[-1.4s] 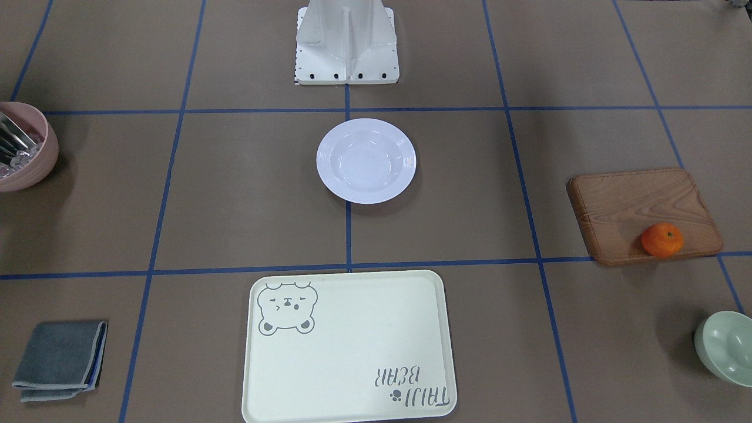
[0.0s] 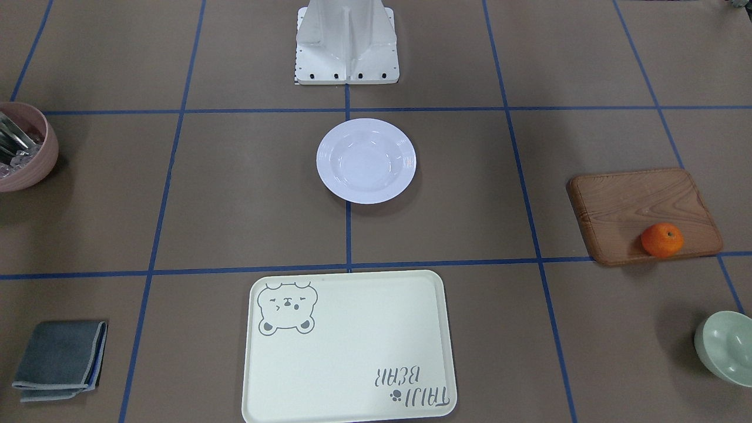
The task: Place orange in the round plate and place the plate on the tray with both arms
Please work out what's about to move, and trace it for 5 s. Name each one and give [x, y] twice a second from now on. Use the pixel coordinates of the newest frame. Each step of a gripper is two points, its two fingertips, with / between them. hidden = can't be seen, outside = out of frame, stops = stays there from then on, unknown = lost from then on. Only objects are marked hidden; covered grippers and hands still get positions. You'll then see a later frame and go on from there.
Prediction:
orange: [663, 240] [663, 240] [663, 240] [663, 240] [663, 240] [663, 240] [640, 237] [613, 233] [540, 223] [436, 194] [409, 181]
robot's left gripper: outside outside outside/[712, 189] [708, 215]/[662, 210] [693, 236]/[649, 230] [678, 242]/[636, 236] [669, 241]/[637, 236] [633, 234]/[600, 229] [519, 214]/[485, 214] [414, 177]/[382, 180] [381, 161]/[352, 164]
robot's right gripper: outside outside [28, 197]/outside [106, 176]/[57, 184] [118, 173]/[70, 180] [119, 173]/[71, 180] [120, 174]/[72, 181] [124, 173]/[77, 181] [144, 170]/[104, 175] [178, 177]/[147, 175] [193, 178]/[163, 176]

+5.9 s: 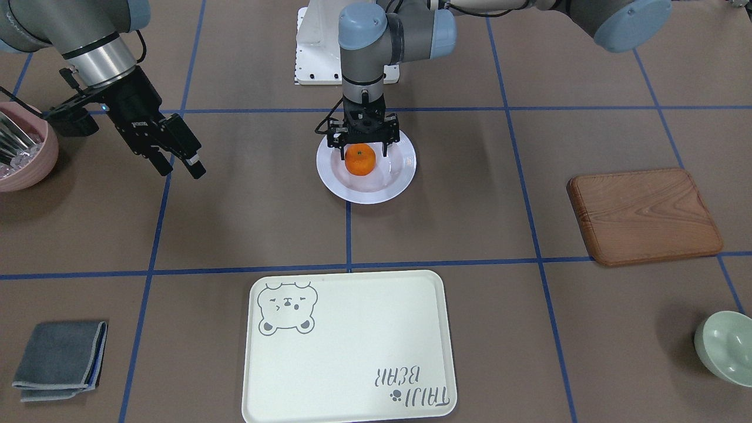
orange: [361, 159] [361, 159] [361, 159] [361, 159] [361, 159] [361, 159] [361, 159] [361, 159] [364, 162] [368, 167] [374, 178]
white round plate: [365, 161] [365, 161] [365, 161] [365, 161] [365, 161] [365, 161] [365, 161] [365, 161] [369, 165] [374, 169] [376, 174]
robot's left gripper: [381, 157]/[344, 160] [400, 151]/[358, 149] [524, 185]/[476, 181] [670, 208]/[612, 202] outside outside outside outside outside outside outside
robot's right gripper: [200, 176]/[170, 174] [213, 171]/[182, 170] [251, 155]/[222, 154] [295, 130]/[271, 131] [325, 117]/[304, 118] [332, 126]/[314, 124] [331, 140]/[317, 137] [339, 143]/[327, 141] [344, 146]/[336, 144] [345, 147]/[343, 146] [343, 150]/[342, 150]

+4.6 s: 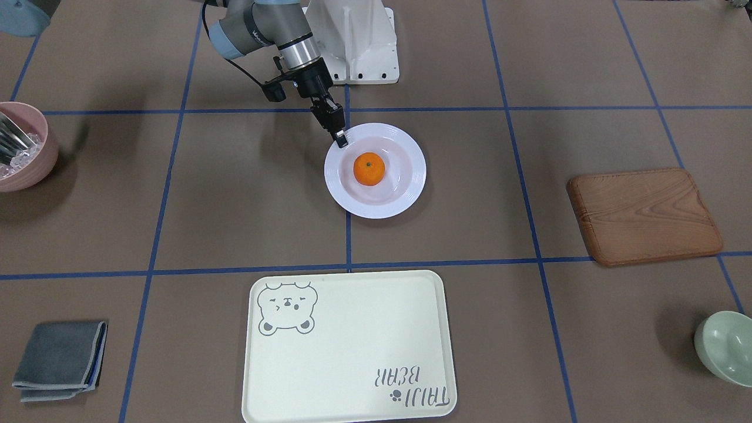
orange: [369, 168] [376, 181] [382, 194] [378, 235] [370, 289] [362, 343] [352, 375] [351, 367] [350, 361] stops
white round plate: [375, 170] [377, 174] [379, 179] [375, 217] [369, 269] [363, 322] [357, 355] [359, 352] stops
robot's right gripper: [345, 147]/[344, 147] [342, 151]/[341, 151] [341, 152]/[341, 152] [338, 158]/[338, 158] [326, 208]/[326, 208] [330, 279]/[329, 278] [326, 313]/[326, 313] [333, 304]/[332, 302] [350, 278]/[331, 270] [324, 269]/[282, 261] [184, 262]/[128, 266]

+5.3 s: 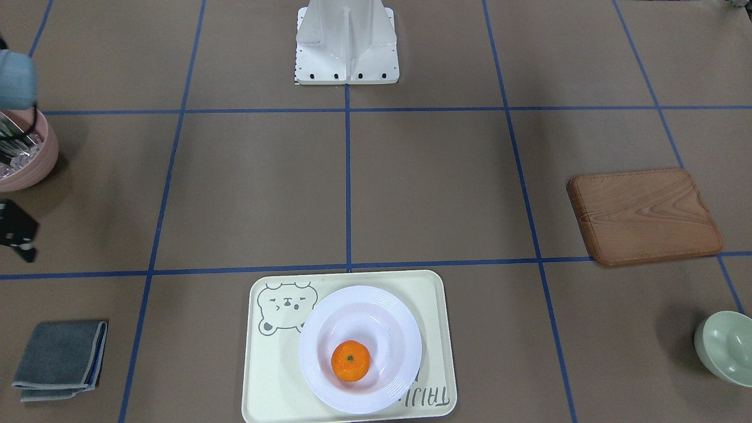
robot's right gripper: [33, 258]/outside outside outside outside outside outside outside stops

